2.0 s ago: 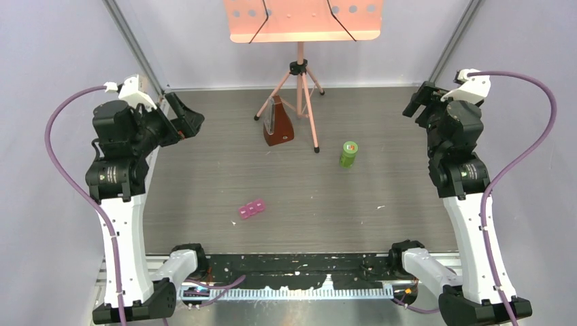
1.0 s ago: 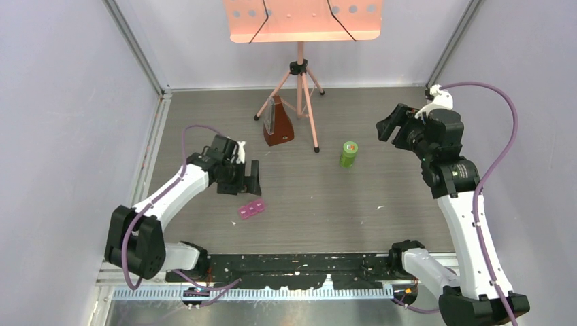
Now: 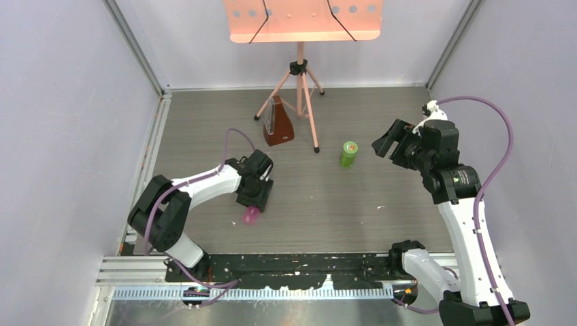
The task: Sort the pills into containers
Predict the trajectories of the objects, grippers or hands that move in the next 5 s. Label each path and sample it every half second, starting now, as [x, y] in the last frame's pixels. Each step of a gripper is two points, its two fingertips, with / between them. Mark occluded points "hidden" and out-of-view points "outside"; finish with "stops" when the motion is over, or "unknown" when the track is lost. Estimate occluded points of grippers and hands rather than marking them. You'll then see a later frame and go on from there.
pink pill organizer: [253, 211] [269, 206] [285, 204] [291, 203] [290, 203] [290, 203] [290, 202] [290, 201] [291, 193] [299, 153] [294, 154]
left gripper: [262, 212]/[272, 182] [278, 206]/[295, 185] [294, 209]/[317, 191] [286, 192]/[305, 169] [255, 169]/[254, 136] [232, 163]/[221, 130] [226, 165]/[213, 134] [225, 165]/[209, 136] [227, 167]/[210, 139] [244, 154]/[218, 139] [258, 157]/[233, 142]
right gripper: [376, 153]/[393, 161] [378, 158]/[395, 166] [378, 158]/[393, 164] [366, 161]/[382, 166] [315, 172]/[328, 180] [276, 197]/[289, 202] [272, 196]/[295, 206] [273, 203]/[296, 211] [271, 189]/[293, 200] [291, 153]/[300, 159] [287, 152]/[297, 160]

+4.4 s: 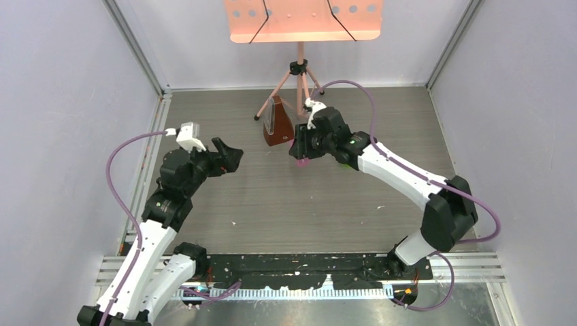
pink pill organizer: [299, 153] [295, 154] [290, 155] [286, 157] [284, 158] [283, 158] [277, 158] [274, 159] [273, 159] [271, 158] [274, 151]
left gripper: [243, 153]/[216, 139] [257, 157]/[231, 142] [271, 161]/[246, 145] [285, 165]/[260, 148] [286, 167]/[268, 156] [286, 168]/[275, 163] [279, 171]/[270, 164] [277, 172]/[268, 165] [276, 172]/[267, 165] [274, 170]/[265, 163] [277, 164]/[268, 159]
right gripper: [291, 153]/[300, 159] [287, 152]/[297, 160] [283, 151]/[294, 161] [279, 150]/[291, 162] [277, 151]/[292, 163] [274, 151]/[292, 164] [278, 145]/[295, 158] [275, 152]/[291, 162] [273, 160]/[286, 167] [286, 161]/[290, 163] [287, 160]/[290, 162]

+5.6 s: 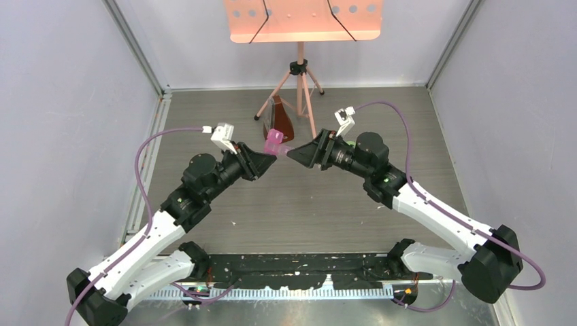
pink pill organizer: [272, 144] [275, 143] [277, 144] [291, 172] [295, 203] stops
green pill bottle: [349, 154] [349, 154] [349, 154] hidden [349, 154] [349, 154] hidden [349, 154] [348, 155] [339, 155] [307, 158]
left gripper: [277, 159]/[269, 154] [278, 157]/[270, 153] [283, 159]/[266, 153] [266, 160]/[254, 158] [270, 167]/[241, 153] [268, 167]/[239, 154] [266, 167]/[240, 154] [268, 169]/[242, 155] [270, 171]/[246, 156] [278, 175]/[256, 157] [292, 180]/[275, 156]
right gripper: [287, 153]/[289, 156] [284, 152]/[287, 154] [286, 153]/[288, 155] [300, 175]/[303, 178] [302, 202]/[307, 204] [302, 195]/[317, 198] [320, 166]/[337, 169] [336, 151]/[355, 153] [337, 152]/[356, 153] [332, 151]/[349, 153] [306, 153]/[315, 158]

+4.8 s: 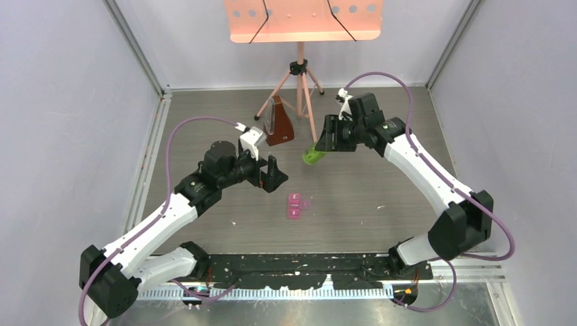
green pill bottle: [316, 153] [292, 166] [289, 169] [286, 170] [286, 174] [285, 176] [282, 176] [280, 172] [279, 169] [279, 169] [283, 174]
left gripper: [288, 177]/[272, 157] [300, 184]/[279, 154] [296, 185]/[279, 162] [292, 186]/[277, 163] [290, 186]/[277, 166] [287, 190]/[275, 166] [285, 192]/[273, 165] [283, 184]/[274, 165] [282, 180]/[272, 163] [283, 182]/[271, 163] [287, 190]/[275, 164]
right gripper: [316, 148]/[325, 151] [291, 163]/[297, 168] [289, 167]/[295, 174] [287, 168]/[294, 174] [285, 167]/[295, 170] [285, 170]/[296, 176] [292, 164]/[292, 180] [282, 160]/[294, 167] [273, 160]/[293, 169] [276, 165]/[289, 171] [290, 165]/[289, 180]

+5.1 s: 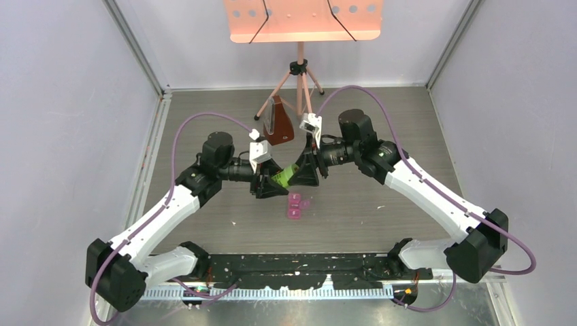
green pill bottle: [285, 176] [282, 174] [278, 170] [278, 169] [279, 171] [281, 174] [280, 172] [277, 167] [274, 165] [274, 169] [277, 176]
left gripper: [288, 193]/[277, 165] [286, 187]/[275, 166] [282, 184]/[271, 165] [283, 180]/[271, 162] [284, 183]/[272, 163] [286, 191]/[273, 166] [283, 186]/[272, 164] [280, 178]/[270, 159] [278, 177]/[266, 159] [278, 182]/[267, 163] [279, 189]/[270, 169]
right gripper: [295, 165]/[290, 184] [281, 158]/[297, 165] [277, 154]/[294, 163] [276, 157]/[294, 166] [277, 163]/[290, 170] [291, 161]/[289, 179] [288, 154]/[305, 164] [277, 153]/[296, 162] [274, 156]/[289, 163] [275, 157]/[283, 168] [281, 155]/[278, 177]

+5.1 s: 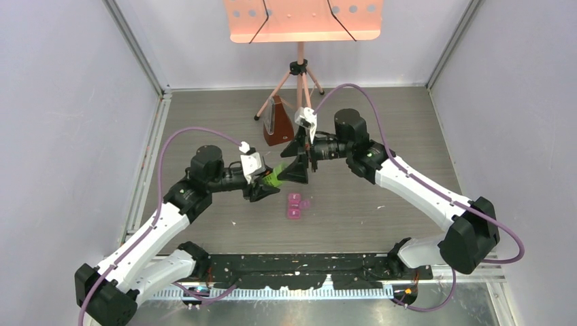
green pill bottle: [277, 176] [275, 166] [277, 165] [278, 165] [280, 167] [283, 173] [284, 184] [278, 170] stops
left gripper: [279, 190]/[270, 169] [279, 175]/[268, 160] [278, 175]/[269, 159] [279, 176]/[270, 160] [281, 179]/[271, 160] [285, 188]/[275, 163] [282, 198]/[277, 173] [277, 182]/[271, 164] stops
right gripper: [281, 155]/[278, 177] [270, 160]/[287, 167] [270, 158]/[286, 168] [274, 159]/[288, 166] [280, 160]/[290, 166] [294, 156]/[291, 176] [300, 143]/[296, 170] [282, 156]/[299, 165] [274, 155]/[293, 162] [271, 160]/[290, 165] [272, 164]/[288, 169]

